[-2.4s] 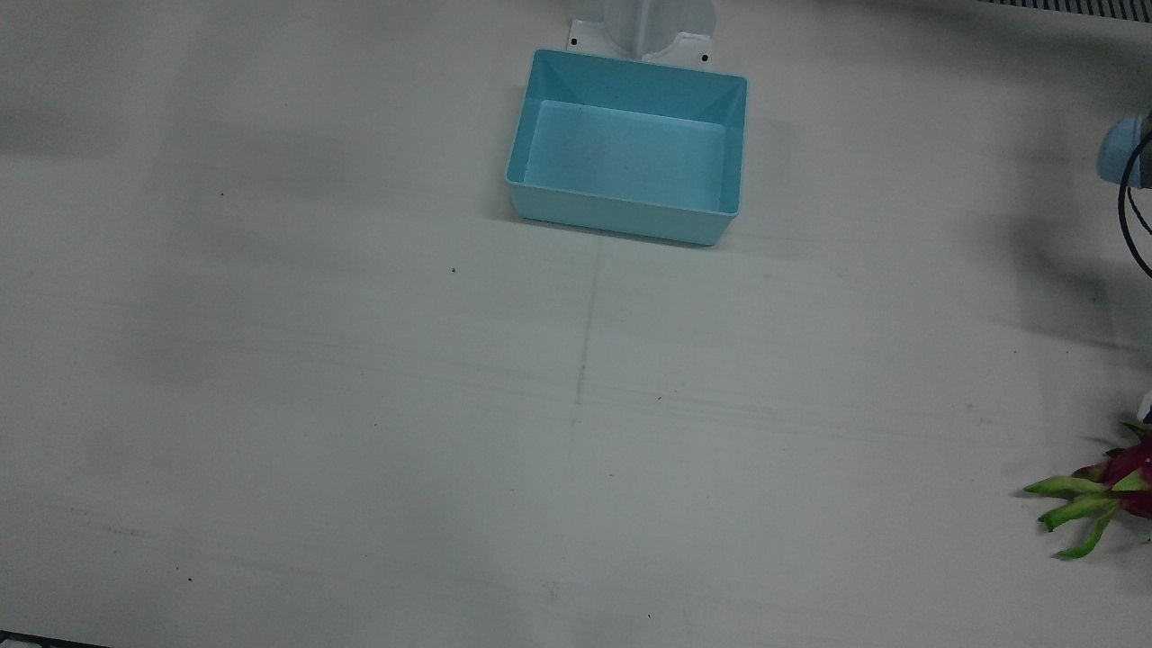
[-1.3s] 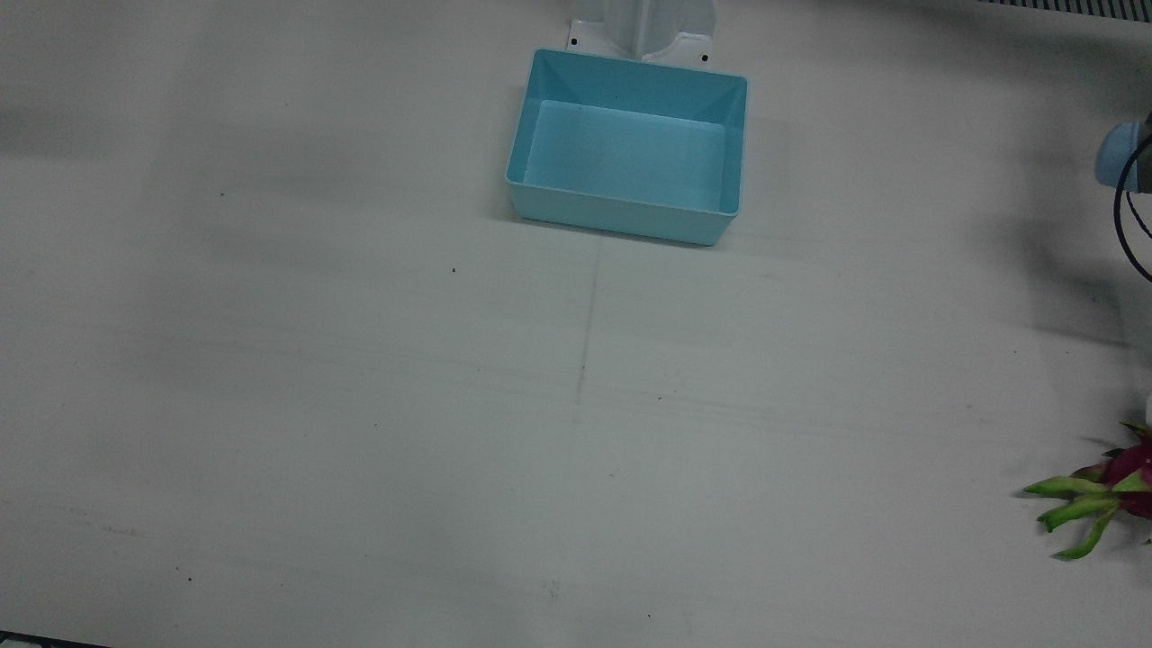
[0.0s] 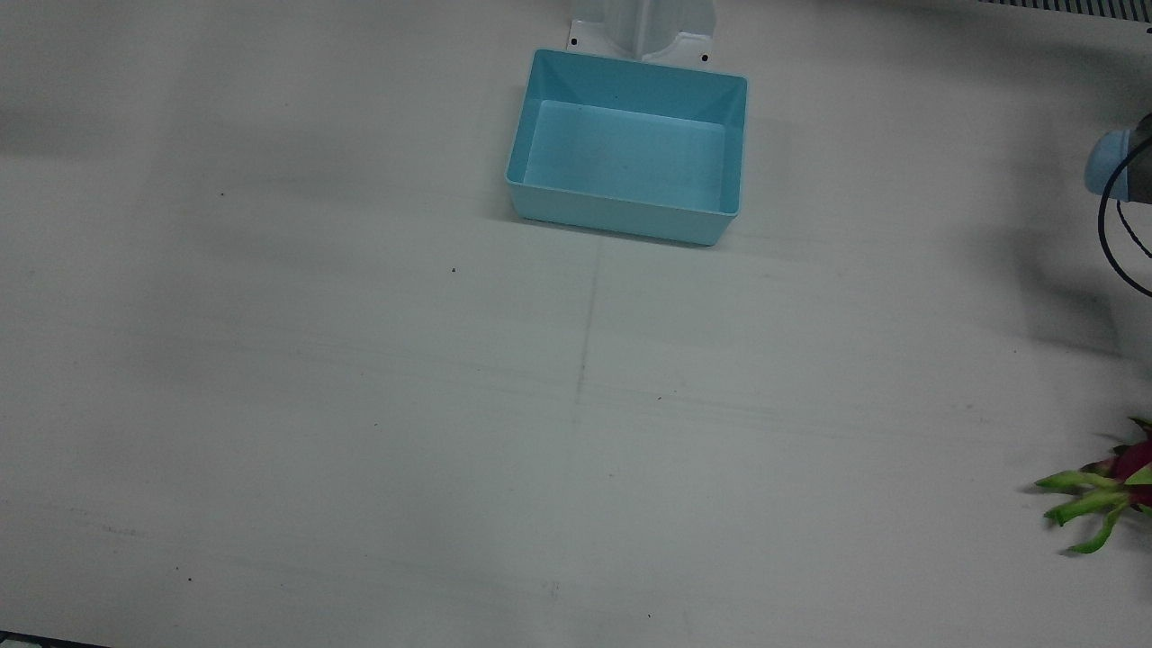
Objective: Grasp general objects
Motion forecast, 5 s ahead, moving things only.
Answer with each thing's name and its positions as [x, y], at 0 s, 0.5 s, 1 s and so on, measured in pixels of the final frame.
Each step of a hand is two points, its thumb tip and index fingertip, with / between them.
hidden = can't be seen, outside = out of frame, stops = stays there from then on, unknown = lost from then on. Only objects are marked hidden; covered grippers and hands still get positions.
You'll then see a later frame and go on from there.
dragon fruit: [1129, 482] [1125, 470] [1121, 458] [1118, 446] [1116, 447] [1115, 448] [1115, 448] [1118, 448] [1118, 445] [1106, 432] [1081, 407]

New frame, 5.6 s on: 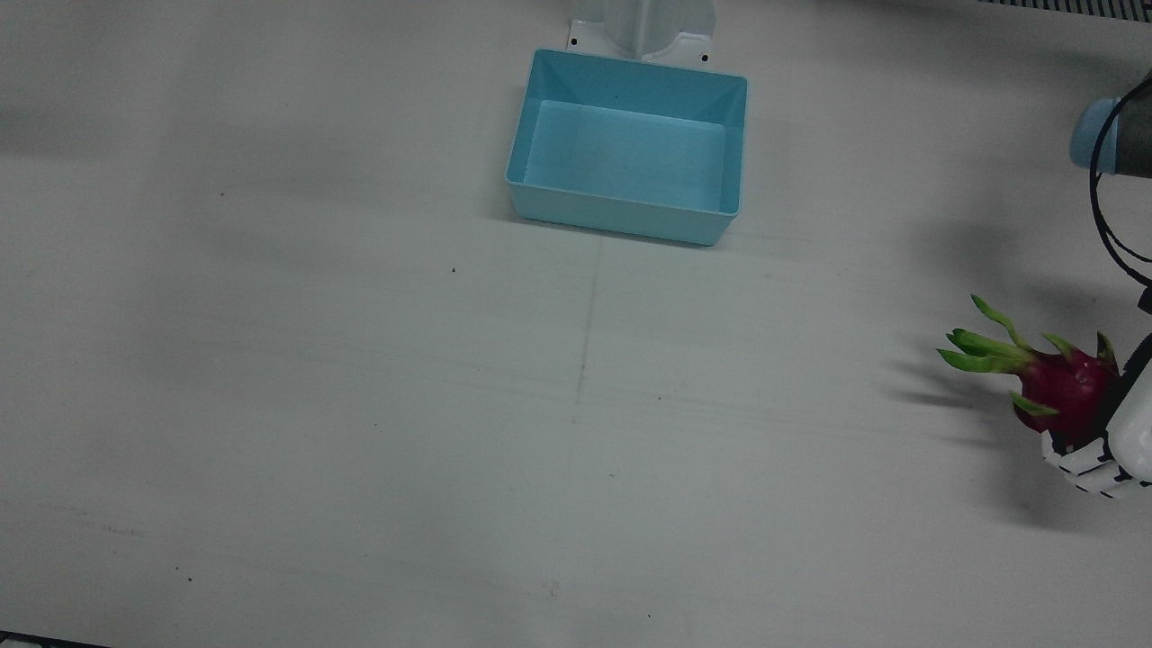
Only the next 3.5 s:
dragon fruit: [1051, 378] [991, 314] [905, 242] [796, 163] [713, 100] [634, 40] [647, 42] [668, 50]
white five-fingered robot hand: [1080, 385]/[1046, 430] [1014, 326]/[973, 367] [922, 258]/[877, 293] [808, 182]/[760, 207] [720, 120]/[672, 139] [638, 61]/[590, 74] [652, 64]/[604, 76] [675, 74]/[626, 85]

